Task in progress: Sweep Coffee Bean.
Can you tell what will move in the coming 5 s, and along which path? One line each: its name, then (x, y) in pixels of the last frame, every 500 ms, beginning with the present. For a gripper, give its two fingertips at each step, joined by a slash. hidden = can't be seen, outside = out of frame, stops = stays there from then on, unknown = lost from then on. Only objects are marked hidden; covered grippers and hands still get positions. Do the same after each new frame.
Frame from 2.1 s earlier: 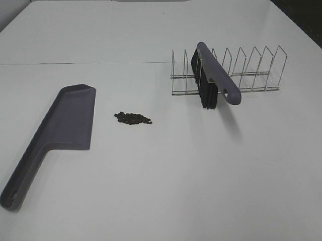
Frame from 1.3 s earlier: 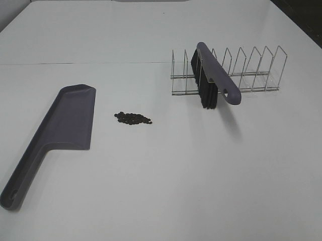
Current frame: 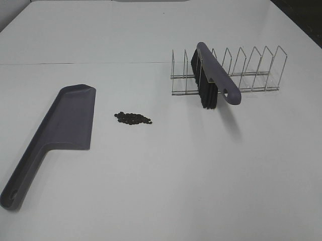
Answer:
left gripper: outside outside outside outside outside (0, 155)/(39, 153) (3, 160)/(45, 158) (8, 165)/(48, 164) (15, 162)/(41, 164) (17, 161)/(36, 164) (21, 160)/(40, 164)

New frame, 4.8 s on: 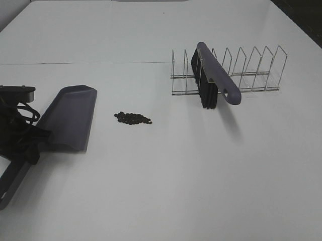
gray dustpan: (51, 136) (63, 135) (57, 137) (57, 137) (56, 138) (56, 138) (55, 138) (55, 139) (55, 139) (53, 140) (52, 141)
gray brush with black bristles: (212, 77) (212, 77) (212, 77) (212, 77) (212, 77) (212, 77) (212, 77) (215, 71) (221, 46) (249, 39) (266, 74)
left gripper: (15, 161)/(34, 164) (28, 160)/(47, 164) (21, 160)/(40, 165) (20, 160)/(40, 165) (20, 161)/(39, 165) (20, 161)/(39, 165) (20, 161)/(39, 166) (20, 161)/(39, 166) (19, 162)/(38, 167) (17, 162)/(36, 167) (16, 163)/(35, 168)
right gripper: outside outside outside outside outside (198, 61)/(223, 59) (202, 72)/(223, 69) (208, 71)/(221, 67) (213, 47)/(227, 41) (239, 37)/(254, 29) (254, 72)/(270, 64)

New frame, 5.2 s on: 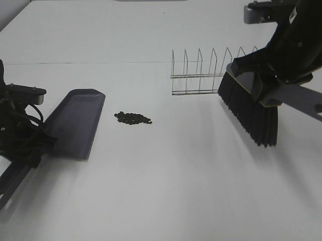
gray brush with black bristles: (268, 102) (235, 122) (176, 122) (139, 129) (110, 133) (93, 115) (106, 97) (117, 106) (91, 117) (100, 87) (129, 89)
pile of dark coffee beans: (132, 118) (132, 118) (132, 118) (115, 123) (79, 131) (58, 138) (52, 141) stops
left gripper: (16, 163)/(35, 168) (16, 165)/(34, 170) (16, 166)/(34, 172) (17, 167)/(35, 173) (17, 167)/(36, 174) (17, 167)/(36, 174) (17, 168)/(37, 174) (17, 169)/(36, 175) stops
right gripper: (256, 101)/(272, 93) (220, 121)/(235, 115) (163, 121)/(177, 115) (127, 132)/(140, 126) (97, 135)/(111, 128) (83, 119)/(97, 112) (98, 101)/(111, 94) (107, 110)/(120, 103) (79, 119)/(94, 114) (90, 88)/(105, 82) (117, 92)/(132, 85)

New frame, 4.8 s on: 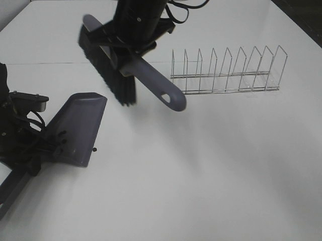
gray dustpan: (51, 146) (49, 146) (47, 148) (44, 150) (41, 151) (40, 153) (42, 156) (45, 157) (48, 156) (57, 150) (61, 146)
gray brush with black bristles: (126, 65) (133, 124) (130, 118) (127, 108) (135, 107) (149, 132) (109, 140) (90, 99) (127, 72) (205, 78) (214, 92)
pile of dark coffee beans: (51, 142) (49, 143) (47, 144) (44, 146) (41, 147) (39, 149) (42, 151) (45, 152) (47, 150) (53, 144) (56, 140)
left gripper: (16, 170)/(35, 176) (14, 170)/(33, 176) (10, 172)/(30, 178) (7, 175)/(26, 181) (3, 177)/(22, 183) (1, 179)/(20, 185) (3, 183)/(22, 189) (7, 185)/(27, 191) (10, 184)/(30, 190) (22, 181)/(42, 184) (28, 177)/(47, 179)
right gripper: (115, 69)/(129, 62) (121, 125)/(135, 120) (119, 120)/(134, 114) (117, 110)/(131, 104) (124, 110)/(139, 103) (134, 135)/(149, 127) (95, 146)/(110, 138) (79, 110)/(93, 101) (114, 77)/(129, 68) (184, 80)/(201, 71) (196, 92)/(213, 84)

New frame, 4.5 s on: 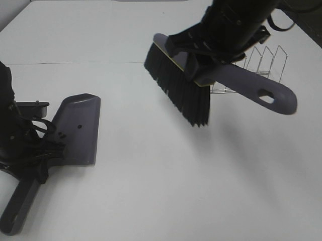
gray dustpan: (58, 150) (62, 145) (65, 141) (69, 137) (69, 137) (69, 137) (69, 137) (69, 137) (71, 135) (73, 133) (73, 133)
gray brush with black bristles: (210, 78) (214, 93) (219, 107) (223, 119) (226, 108) (220, 99) (212, 85) (211, 81) (211, 77) stops
pile of dark coffee beans: (53, 144) (56, 139) (59, 135) (62, 131) (62, 131) (62, 131) (62, 131) (62, 131) (64, 129) stops
left gripper: (23, 181)/(43, 184) (28, 176)/(48, 179) (34, 172)/(53, 174) (39, 168)/(57, 170) (39, 168)/(57, 170) (39, 168)/(57, 170) (39, 168)/(57, 170) (39, 168)/(57, 170) (42, 167)/(61, 168) (43, 166)/(63, 166) (44, 165)/(64, 166)
right gripper: (189, 80)/(206, 71) (197, 92)/(213, 85) (204, 105)/(221, 99) (212, 115)/(228, 112) (215, 106)/(230, 103) (210, 97)/(225, 95) (204, 85)/(218, 83) (203, 81)/(217, 79) (203, 76)/(217, 74) (196, 75)/(219, 71) (184, 76)/(221, 70)

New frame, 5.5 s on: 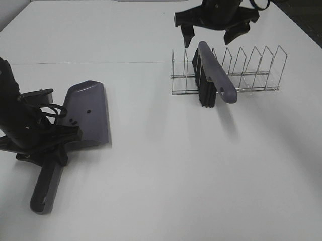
gray dustpan: (74, 134) (82, 116) (87, 113) (90, 115) stops
pile of dark coffee beans: (68, 128) (75, 113) (81, 112) (84, 115) (85, 118) stops
left gripper: (44, 165)/(64, 166) (54, 148)/(72, 149) (60, 143)/(78, 145) (57, 143)/(86, 141) (36, 110)/(76, 108) outside outside outside outside outside outside
right gripper: (187, 48)/(226, 44) outside outside outside outside outside (253, 12)/(294, 0) (301, 58)/(320, 46) outside outside outside

